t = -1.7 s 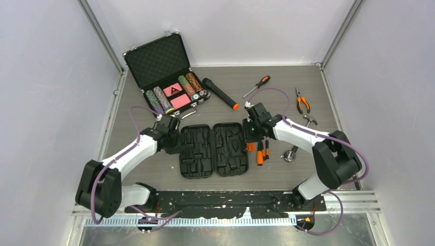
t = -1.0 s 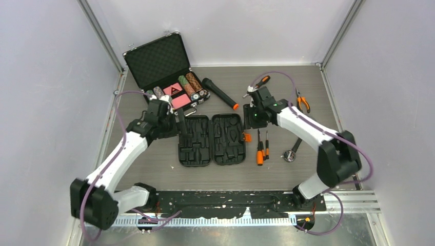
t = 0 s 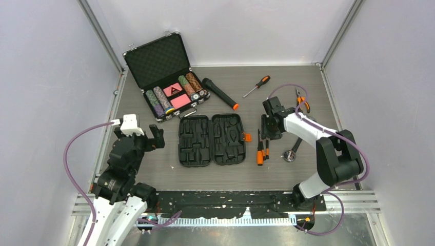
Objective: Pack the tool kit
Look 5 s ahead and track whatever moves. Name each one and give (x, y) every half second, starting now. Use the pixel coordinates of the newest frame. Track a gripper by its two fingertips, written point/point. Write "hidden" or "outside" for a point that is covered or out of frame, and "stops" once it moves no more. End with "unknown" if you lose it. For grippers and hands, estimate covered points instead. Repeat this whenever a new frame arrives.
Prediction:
small orange and black precision screwdriver: (267, 147) (267, 147) (267, 146) (265, 138) (252, 130) (237, 122) (224, 114) (208, 115) (205, 138) (207, 149) (213, 142)
robot's left gripper: (140, 130)/(162, 129) (140, 130)/(163, 129) (142, 129)/(164, 128) (153, 127)/(174, 129) (177, 120)/(194, 126) (209, 118)/(223, 129) (222, 125)/(225, 127) (201, 122)/(202, 123) (199, 138)/(199, 138) (205, 144)/(205, 144) (200, 123)/(205, 144)
robot's right gripper: (264, 138)/(271, 139) (265, 140)/(270, 141) (266, 143)/(271, 144) (265, 137)/(268, 138) (249, 112)/(251, 112) (226, 113)/(228, 113) (222, 113)/(223, 113) (230, 110)/(241, 104) (221, 132)/(228, 121) (213, 149)/(216, 142) (214, 144)/(215, 143)

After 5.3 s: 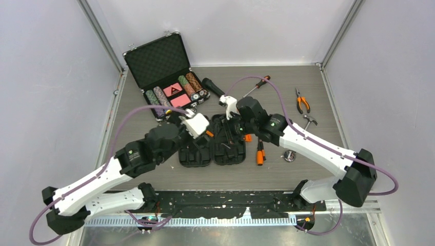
small orange and black precision screwdriver: (216, 139) (213, 131) (210, 129) (209, 130) (201, 127) (192, 127) (185, 132) stops
robot's left gripper: (187, 116)/(203, 134) (191, 127)/(207, 127) (202, 127)/(211, 123) (203, 128)/(207, 125) (206, 126)/(206, 125) (190, 121)/(190, 121) (187, 127)/(187, 127) (185, 127)/(186, 127) stops
robot's right gripper: (216, 140)/(217, 139) (212, 132)/(213, 131) (208, 131)/(209, 130) (208, 131)/(209, 131) (207, 132)/(208, 132) (216, 130)/(226, 128) (231, 129)/(243, 128) (234, 132)/(246, 131) stops

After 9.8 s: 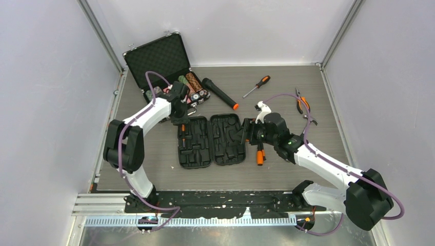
black moulded tool case: (211, 141) (211, 141) (211, 141) (212, 142) (213, 142) (213, 142) (216, 143) (223, 144) stops
small orange and black precision screwdriver: (184, 137) (184, 137) (184, 137) (184, 137) (185, 138) (186, 139) (188, 139) (194, 143) stops
small orange and black precision screwdriver: (263, 149) (263, 149) (263, 149) (263, 149) (263, 149) (263, 149) (263, 149) (272, 147) hidden hidden hidden
large orange-handled screwdriver: (260, 148) (260, 148) (260, 148) (260, 148) (260, 148) (260, 148) (260, 148) (270, 147) (274, 147) stops
robot's left gripper: (182, 125)/(185, 125) (184, 124)/(184, 124) (183, 126)/(183, 126) (183, 127)/(183, 127) (184, 129)/(185, 129) (175, 130)/(188, 127) (182, 143)/(187, 142) (192, 158)/(201, 154) (182, 132)/(192, 127) (185, 136)/(192, 133) (188, 136)/(191, 134)
robot's right gripper: (233, 136)/(243, 136) (232, 137)/(243, 136) (232, 137)/(242, 136) (231, 137)/(242, 136) (231, 139)/(242, 138) (228, 140)/(239, 137) (225, 143)/(235, 140) (219, 144)/(230, 140) (202, 139)/(208, 137) (197, 144)/(200, 143) (196, 145)/(197, 145)

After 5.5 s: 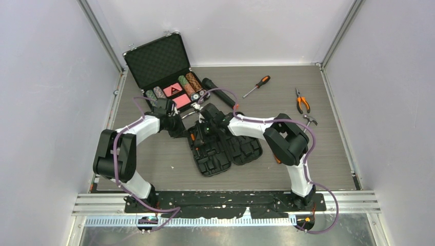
small orange and black precision screwdriver: hidden hidden hidden hidden (276, 147) (276, 147) (276, 147) (275, 147) (273, 147) (274, 146) (267, 128)
robot's left gripper: (189, 136)/(189, 135) (190, 135)/(190, 135) (191, 135)/(191, 135) (191, 136)/(192, 136) (183, 133)/(189, 132) (157, 115)/(178, 114) (141, 125)/(163, 123) (134, 123)/(157, 120) (133, 123)/(157, 120) (135, 123)/(158, 121) (166, 124)/(186, 125)
robot's right gripper: (196, 145)/(197, 145) (197, 145)/(198, 145) (198, 145)/(200, 145) (198, 144)/(202, 143) (235, 110)/(249, 109) (277, 138)/(287, 140) (273, 140)/(280, 141) (271, 136)/(281, 138) (270, 142)/(277, 143) (275, 143)/(277, 143) (272, 126)/(274, 126)

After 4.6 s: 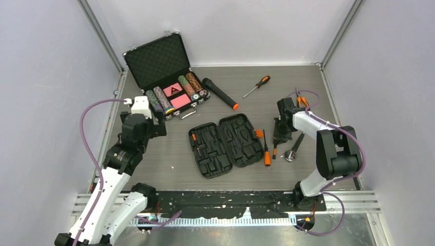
small orange and black precision screwdriver: (275, 146) (264, 121) (247, 120) (232, 119) (225, 121) (211, 131) (213, 138) (213, 141) (213, 140) (213, 139) (209, 128)
robot's left gripper: (139, 122)/(162, 121) (179, 124)/(198, 127) (215, 128)/(230, 138) (228, 134)/(231, 136) (214, 131)/(215, 131) (198, 139)/(199, 141) (199, 146)/(199, 148) (199, 146)/(199, 148) (199, 146)/(199, 148) (195, 135)/(198, 147) (154, 111)/(176, 122)
robot's right gripper: (276, 142)/(277, 143) (265, 119)/(266, 119) (241, 113)/(242, 114) (233, 113)/(234, 114) (231, 116)/(241, 117) (241, 128)/(250, 113) (222, 141)/(223, 125) (215, 145)/(214, 135) (215, 144)/(215, 137) (215, 143)/(215, 140) (208, 130)/(210, 129)

